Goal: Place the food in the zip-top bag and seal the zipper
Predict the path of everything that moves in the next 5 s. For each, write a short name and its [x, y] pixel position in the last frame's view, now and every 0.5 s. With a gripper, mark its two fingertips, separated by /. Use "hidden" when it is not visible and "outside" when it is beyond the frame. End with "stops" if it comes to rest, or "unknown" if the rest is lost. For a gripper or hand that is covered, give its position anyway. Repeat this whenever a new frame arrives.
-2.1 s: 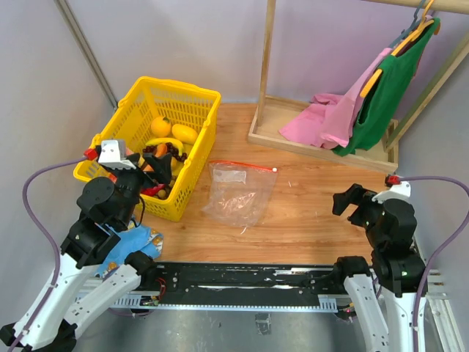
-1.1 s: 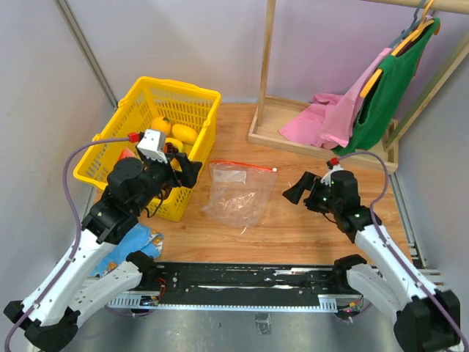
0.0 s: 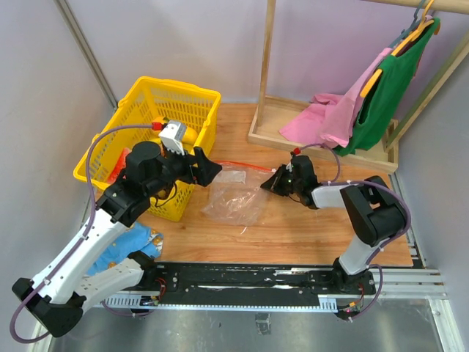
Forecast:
clear zip-top bag with orange zipper: [238, 193] [243, 191] [248, 189] [258, 183] [254, 182] [252, 183] [252, 178] [255, 172] [262, 175] [262, 177] [258, 181]
robot's left gripper: [200, 160]/[221, 166] [204, 148]/[225, 156] [207, 135]/[229, 149] [217, 137]/[234, 155] [227, 147]/[238, 166] [228, 156]/[237, 172] [230, 155]/[238, 168] [228, 156]/[236, 164] [226, 152]/[235, 160] [233, 155]/[243, 166] [236, 162]/[245, 171]
robot's right gripper: [261, 186]/[261, 186] [263, 172]/[263, 172] [264, 172]/[264, 172] [271, 170]/[271, 170] [269, 168]/[269, 168] [268, 168]/[268, 168] [268, 167]/[268, 167] [267, 168]/[267, 168] stops

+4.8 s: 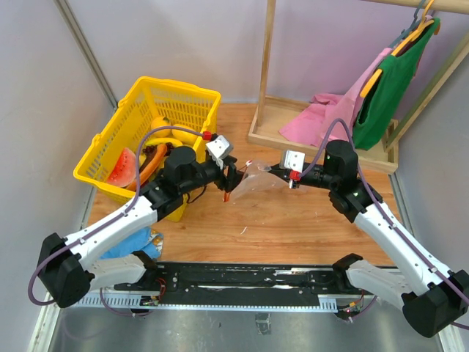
clear zip-top bag with orange zipper: [259, 180] [255, 181] [258, 170] [258, 158] [252, 153] [250, 155] [251, 160] [260, 164] [269, 166] [274, 169] [277, 170]
robot's left gripper: [237, 161]/[248, 174] [238, 168]/[238, 168] [239, 154]/[239, 154] [238, 151]/[238, 151] [245, 146]/[245, 146] [246, 148]/[246, 148] [248, 152]/[248, 152] [244, 163]/[244, 163] [242, 172]/[242, 172] [247, 175]/[254, 175] [237, 169]/[258, 170]
robot's right gripper: [264, 170]/[264, 170] [265, 170]/[265, 170] [268, 167]/[277, 149] [289, 147]/[309, 134] [264, 159]/[281, 146] [248, 167]/[258, 160] [251, 167]/[258, 163] [274, 157]/[274, 157] [302, 151]/[302, 151] [294, 159]/[294, 159] [293, 162]/[293, 162]

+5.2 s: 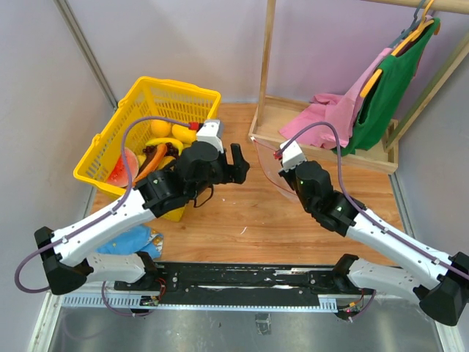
clear zip-top bag with orange zipper: [277, 169] [278, 168] [277, 168] [275, 168] [273, 168] [272, 168] [272, 166] [272, 167] [273, 171] [269, 176] [267, 182]
dark red and orange toy meat slice: [148, 167] [148, 167] [148, 167] [149, 167] [149, 167] [145, 164] [145, 152] [157, 127] [176, 95] [208, 117] [225, 145]
robot's left gripper: [224, 161]/[248, 163] [163, 151]/[191, 150] [143, 149]/[168, 148] [148, 152]/[167, 153] [155, 154]/[161, 155] [151, 145]/[154, 145] [149, 127]/[153, 127] [159, 107]/[162, 107] [174, 79]/[177, 80] [202, 105]/[203, 108] [221, 141]/[220, 145]
robot's right gripper: [293, 162]/[293, 162] [293, 162]/[293, 162] [291, 163]/[291, 163] [290, 164]/[290, 164] [288, 165]/[288, 165] [287, 163]/[287, 163] [288, 163]/[288, 163] [288, 159]/[288, 159] [284, 162]/[284, 162] [278, 167]/[278, 167] [273, 172]/[273, 172]

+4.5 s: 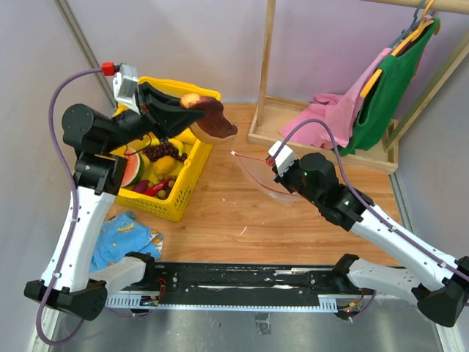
clear zip-top bag with orange zipper: [269, 177] [267, 183] [264, 185] [263, 187] [265, 188] [271, 193] [275, 195] [275, 191] [276, 191] stops
dark red and orange toy meat slice: [210, 118] [226, 147] [236, 161] [245, 171] [251, 180] [261, 194] [270, 204] [268, 202] stops
robot's left gripper: [203, 107]/[204, 111] [221, 142]/[221, 146] [233, 153]/[232, 157] [245, 163]/[244, 166] [255, 173]/[256, 177] [250, 165]/[254, 178] [240, 159]/[249, 175] [242, 172]/[257, 185] [236, 179]/[255, 189] [233, 185]/[245, 188] [244, 194]/[245, 194]
robot's right gripper: [278, 167]/[278, 167] [272, 172]/[272, 172] [269, 174]/[269, 174] [266, 176]/[266, 176] [263, 177]/[263, 177] [265, 175]/[265, 175] [271, 169]/[271, 169] [272, 168]/[272, 168] stops

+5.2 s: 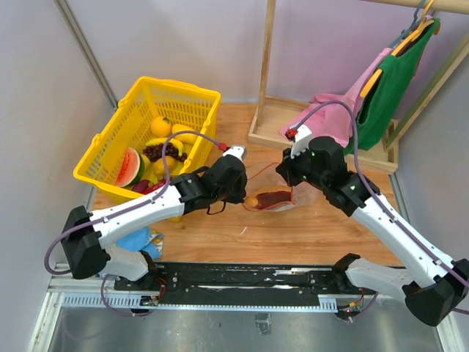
clear zip-top bag with orange zipper: [278, 189] [270, 179] [270, 186] [275, 181] [273, 183] [275, 182] [277, 183] [275, 186] [271, 188] [272, 189] [274, 186]
dark red and orange toy meat slice: [269, 199] [267, 193] [269, 199] [279, 194] [272, 197] [274, 198] [276, 197] [274, 199] [270, 200] [271, 199] [274, 194]
robot's left gripper: [245, 193]/[245, 193] [258, 162]/[258, 162] [256, 171]/[256, 171] [256, 169]/[256, 169] [257, 172]/[257, 172] [261, 171]/[261, 171] [259, 165]/[259, 165] [264, 164]/[264, 164] [263, 168]/[263, 168] [272, 163]/[272, 163] [278, 165]/[278, 165]
robot's right gripper: [277, 168]/[277, 168] [285, 172]/[285, 172] [278, 177]/[279, 176] [276, 164]/[276, 164] [280, 172]/[280, 172] [278, 175]/[278, 175] [281, 169]/[281, 169] [278, 170]/[278, 170] [279, 179]/[282, 177] [283, 188]/[288, 184] [276, 198]/[281, 196]

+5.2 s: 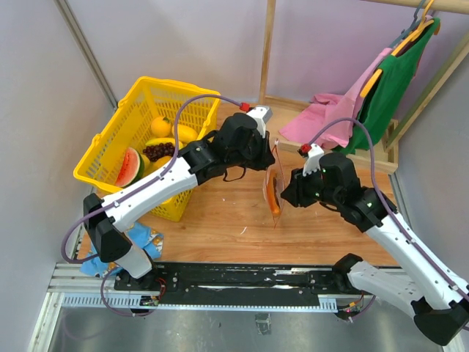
clear zip-top bag with orange zipper: [275, 184] [269, 185] [280, 186] [277, 184] [275, 181] [275, 175] [278, 164] [278, 162] [278, 163] [278, 163] [289, 169]
dark red and orange toy meat slice: [274, 192] [268, 195] [279, 197] [277, 195] [275, 189] [275, 181] [274, 169] [277, 166] [279, 165] [282, 163] [292, 161]
robot's left gripper: [274, 160]/[274, 160] [271, 160]/[271, 160] [274, 162]/[274, 162] [276, 163]/[276, 163] [279, 165]/[279, 165] [265, 169]/[276, 170] [245, 190]/[260, 189] [244, 191]/[259, 200] [244, 187]/[257, 196] [255, 191]/[255, 191] [266, 196]/[266, 196]
robot's right gripper: [282, 194]/[286, 192] [272, 190]/[274, 188] [276, 192]/[281, 190] [272, 203]/[282, 198] [277, 204]/[278, 204] [274, 194]/[275, 194] [275, 192]/[276, 192] [276, 185]/[277, 185] [277, 184]/[277, 185] [281, 182]/[281, 182] [289, 182]/[289, 182]

